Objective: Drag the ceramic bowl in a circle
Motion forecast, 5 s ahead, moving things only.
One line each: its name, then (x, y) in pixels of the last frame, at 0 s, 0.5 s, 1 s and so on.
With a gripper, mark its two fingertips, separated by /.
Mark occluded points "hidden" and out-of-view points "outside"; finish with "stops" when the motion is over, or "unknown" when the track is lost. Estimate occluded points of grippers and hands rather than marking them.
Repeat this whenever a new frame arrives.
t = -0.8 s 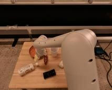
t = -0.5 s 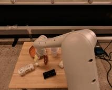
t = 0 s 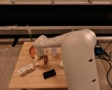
orange ceramic bowl: (37, 52) (37, 52) (37, 52) (37, 52) (37, 52) (37, 52) (37, 52) (37, 51) (36, 51) (31, 55) (34, 56)
robot's right gripper: (36, 62)/(45, 55) (36, 62)/(45, 55) (36, 62)/(45, 55) (32, 61)/(41, 54) (29, 61)/(37, 53) (29, 61)/(35, 54) (32, 58)/(33, 56) (34, 57)/(34, 56) (31, 56)/(32, 56) (25, 61)/(25, 61) (29, 62)/(29, 61)

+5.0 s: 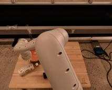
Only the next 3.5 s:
orange ceramic bowl: (34, 56) hidden hidden (32, 53) (30, 55) (37, 55) (37, 54) (36, 53)
robot's right gripper: (29, 62)/(29, 61) (36, 56)/(36, 55) (33, 54)/(33, 54) (24, 59)/(25, 59) (24, 63)/(24, 62) (32, 62)/(33, 61) (32, 61)/(35, 56) (28, 64)/(34, 55)

